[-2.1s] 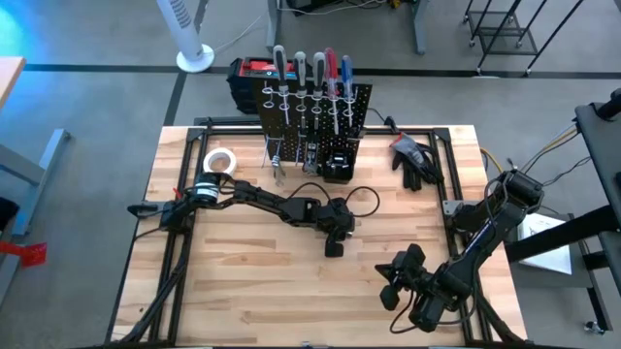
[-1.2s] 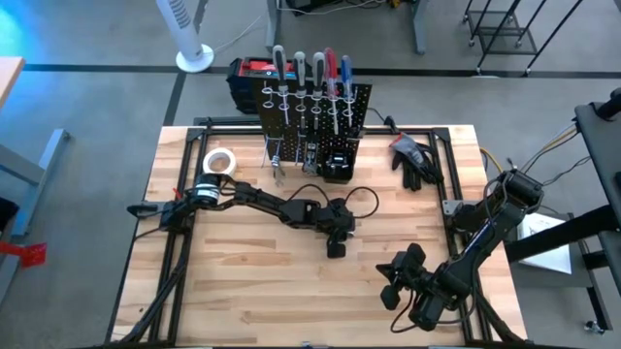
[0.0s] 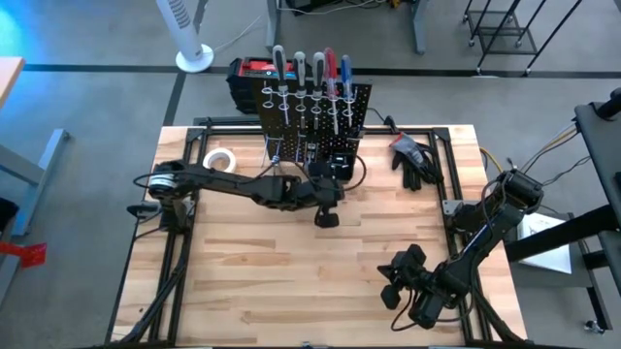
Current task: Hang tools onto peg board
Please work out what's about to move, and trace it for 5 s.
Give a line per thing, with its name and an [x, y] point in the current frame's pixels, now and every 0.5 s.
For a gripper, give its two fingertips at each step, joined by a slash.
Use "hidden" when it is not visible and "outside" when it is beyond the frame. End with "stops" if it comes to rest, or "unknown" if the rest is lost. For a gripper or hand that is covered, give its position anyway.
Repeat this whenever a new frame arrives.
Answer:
robot's left gripper: [341, 188]/[342, 191] [340, 167]/[341, 171] [335, 156]/[339, 168] [338, 203]/[340, 219] [329, 219]/[330, 235] [321, 218]/[323, 233] [317, 221]/[318, 233] [293, 208]/[297, 218] [275, 197]/[280, 207] [272, 181]/[278, 190] [255, 166]/[261, 177]
robot's right gripper: [378, 267]/[378, 267] [378, 268]/[378, 268] [389, 273]/[391, 270] [421, 302]/[431, 293] [428, 296]/[441, 289] [427, 292]/[439, 287] [430, 290]/[431, 289] [376, 268]/[377, 267] [347, 210]/[348, 208] [330, 168]/[332, 166] [327, 183]/[334, 170]

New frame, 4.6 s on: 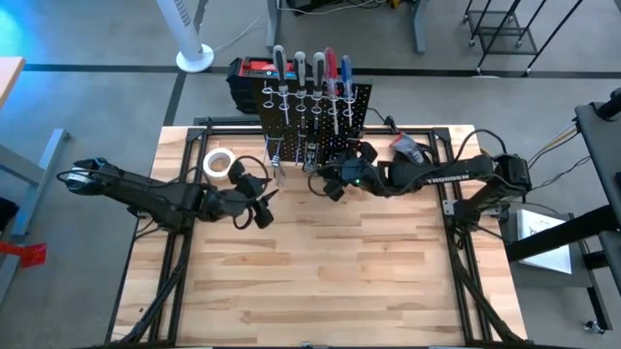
black peg board with tools: [312, 124] [312, 124] [312, 124] [312, 124] [309, 121] [308, 116] [307, 114] [307, 117] [310, 126] [318, 145] [321, 155]
robot's left gripper: [272, 180]/[277, 189] [249, 160]/[258, 172] [247, 129]/[261, 149] [251, 116]/[263, 135] [264, 111]/[274, 130] [267, 111]/[275, 127] [268, 111]/[273, 122] [270, 117]/[273, 124] [274, 126]/[276, 133] [275, 147]/[277, 154] [279, 158]/[281, 164]
robot's right gripper: [330, 166]/[334, 162] [328, 185]/[335, 172] [368, 163]/[375, 149] [379, 123]/[384, 110] [361, 119]/[364, 108] [362, 100]/[368, 89] [351, 104]/[355, 93] [346, 105]/[347, 101] [351, 116]/[351, 112] [363, 138]/[363, 134] [362, 150]/[362, 146]

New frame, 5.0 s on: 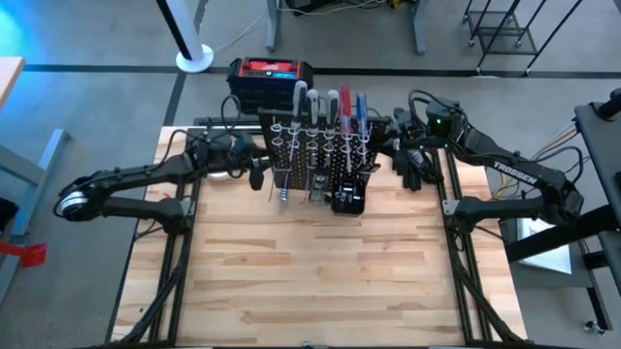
black peg board with tools: [321, 155] [318, 162] [315, 170] stops
robot's left gripper: [279, 158]/[281, 164] [274, 171]/[277, 179] [269, 177]/[272, 185] [251, 163]/[255, 173] [239, 148]/[243, 160] [257, 138]/[259, 153] [272, 140]/[271, 157] [294, 141]/[293, 157] [304, 124]/[304, 139] [293, 113]/[294, 127] [260, 139]/[262, 148]
robot's right gripper: [362, 150]/[362, 146] [359, 162]/[359, 158] [359, 172]/[359, 164] [376, 165]/[376, 151] [392, 154]/[395, 145] [392, 156]/[393, 155] [392, 166]/[392, 166] [391, 168]/[391, 168] [391, 167]/[391, 167] [392, 168]/[392, 168] [389, 177]/[389, 177]

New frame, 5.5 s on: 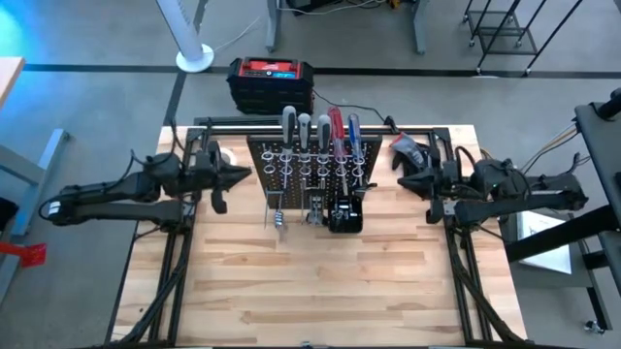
robot's left gripper: [252, 171]/[252, 172] [253, 184]/[253, 184] [254, 189]/[254, 189] [255, 192]/[255, 192] [255, 195]/[255, 195] [250, 198]/[250, 198] stops
robot's right gripper: [396, 182]/[396, 182] [388, 198]/[388, 198] [385, 202]/[385, 202] [384, 206]/[384, 206] [383, 207]/[383, 207] [386, 208]/[386, 208] stops

